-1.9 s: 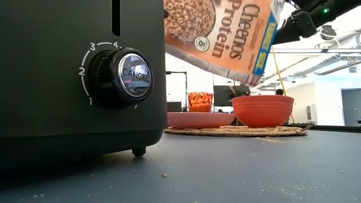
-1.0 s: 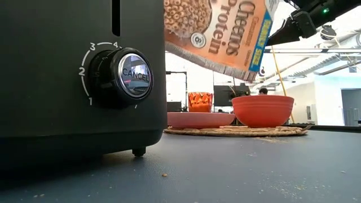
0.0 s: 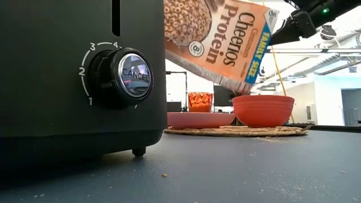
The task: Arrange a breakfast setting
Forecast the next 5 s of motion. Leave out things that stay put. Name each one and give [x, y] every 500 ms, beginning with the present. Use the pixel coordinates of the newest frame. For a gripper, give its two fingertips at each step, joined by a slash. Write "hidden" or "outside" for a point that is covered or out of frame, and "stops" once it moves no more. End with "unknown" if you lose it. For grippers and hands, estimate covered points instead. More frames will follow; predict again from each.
Cheerios Protein cereal box: [204, 32] [204, 26] [204, 26] [205, 29] [204, 26] [204, 24] [204, 26] [204, 33] [204, 25] [206, 25] [206, 23]

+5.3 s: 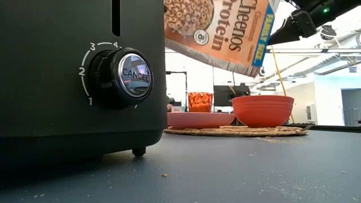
Cheerios Protein cereal box: [206, 20] [207, 26] [207, 28] [205, 33] [205, 34] [205, 28] [205, 29] [206, 35] [206, 29] [206, 26] [206, 38]
robot's left gripper: [173, 20]/[173, 13] [171, 32]/[172, 25] [171, 24]/[171, 17] [172, 24]/[172, 17] [171, 24]/[171, 16] [169, 30]/[169, 23] [171, 28]/[171, 20] [171, 26]/[171, 19] [171, 33]/[172, 25] [172, 26]/[172, 19] [171, 30]/[171, 23]

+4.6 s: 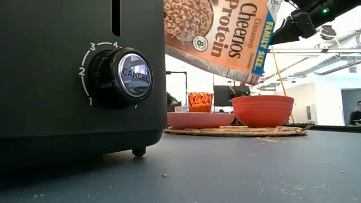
Cheerios Protein cereal box: [206, 26] [206, 41] [205, 23] [205, 23] [205, 24] [205, 24] [205, 27] [205, 31] [206, 35] [206, 33] [205, 32]
robot's left gripper: [172, 26]/[172, 19] [171, 35]/[171, 28] [171, 19]/[171, 12] [169, 20]/[169, 13] [170, 29]/[170, 21] [171, 24]/[171, 17] [171, 31]/[172, 24] [171, 24]/[171, 17] [170, 25]/[170, 18] [170, 32]/[170, 24] [170, 25]/[170, 18]

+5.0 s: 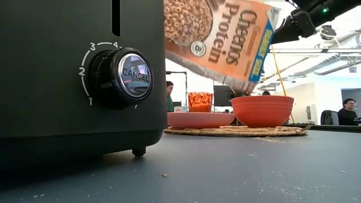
Cheerios Protein cereal box: [205, 32] [204, 28] [204, 29] [204, 34] [204, 27] [203, 26] [201, 20] [197, 7] [196, 0] [195, 0] hidden
robot's left gripper: [170, 25]/[170, 18] [170, 24]/[170, 17] [169, 28]/[170, 21] [169, 27]/[169, 20] [170, 25]/[170, 18] [168, 23]/[168, 16] [166, 19]/[166, 12] [161, 5]/outside outside outside outside
robot's right gripper: [264, 42]/[265, 41] [264, 42]/[265, 41] [265, 42]/[265, 41] [264, 42]/[265, 41] [265, 42]/[265, 41] [265, 42]/[265, 41] [265, 42]/[265, 41] [264, 41]/[265, 41] [264, 41]/[265, 41] [259, 36]/[264, 44] outside/[242, 16]

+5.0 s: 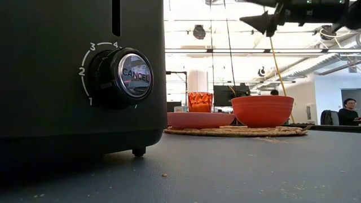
robot's left gripper: outside outside outside outside outside outside [197, 8]/outside [171, 40]/[170, 29] [139, 45]/[138, 35] [137, 40]/[137, 28] [137, 39]/[139, 26]
robot's right gripper: outside/[242, 16] outside/[234, 5] outside outside outside outside outside outside outside outside outside/[214, 12]

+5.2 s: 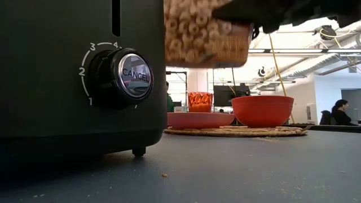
Cheerios Protein cereal box: [195, 0] [193, 17] [191, 34] [190, 42] [188, 45] [184, 50] [183, 53] stops
robot's left gripper: [138, 39]/[139, 26] [138, 39]/[139, 26] [138, 39]/[139, 26] [138, 39]/[139, 26] [138, 39]/[139, 26] [138, 39]/[139, 26] [138, 39]/[139, 26] [127, 21]/[126, 1] outside outside outside
robot's right gripper: [216, 17]/[212, 27] [219, 58]/[214, 62] [226, 75]/[222, 79] [226, 74]/[221, 77] [229, 76]/[221, 80] [231, 73]/[219, 78] [245, 57]/[231, 65] [267, 45]/[248, 54] [267, 35]/[250, 50] [266, 33]/[252, 52] [265, 32]/[252, 53]

